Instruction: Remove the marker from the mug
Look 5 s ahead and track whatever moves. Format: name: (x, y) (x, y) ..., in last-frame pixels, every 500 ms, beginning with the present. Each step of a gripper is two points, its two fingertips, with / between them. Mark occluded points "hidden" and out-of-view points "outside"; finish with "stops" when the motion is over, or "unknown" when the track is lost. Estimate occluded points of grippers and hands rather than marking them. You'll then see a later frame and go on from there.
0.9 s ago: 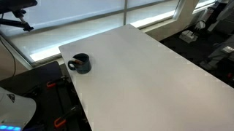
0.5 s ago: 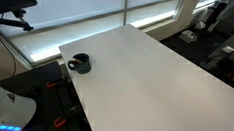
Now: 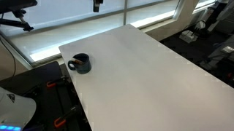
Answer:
gripper: (96, 12)/(90, 0) (93, 39)/(88, 28) (93, 41)/(88, 30) (91, 50)/(86, 41) (86, 58)/(83, 50) (86, 59)/(84, 51) (85, 59)/(82, 51) (82, 61)/(79, 53) (80, 65)/(77, 57) (78, 66)/(76, 63) (77, 66)/(76, 64)

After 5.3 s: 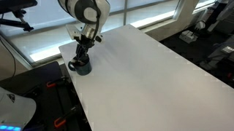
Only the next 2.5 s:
marker with orange cap: (80, 63) (82, 54) (88, 37) (112, 38) (121, 55) (119, 61)
gripper: (78, 65)/(77, 63) (79, 55)/(78, 54) (84, 37)/(83, 35) (110, 38)/(110, 36) (118, 58)/(118, 56) (116, 66)/(115, 62)

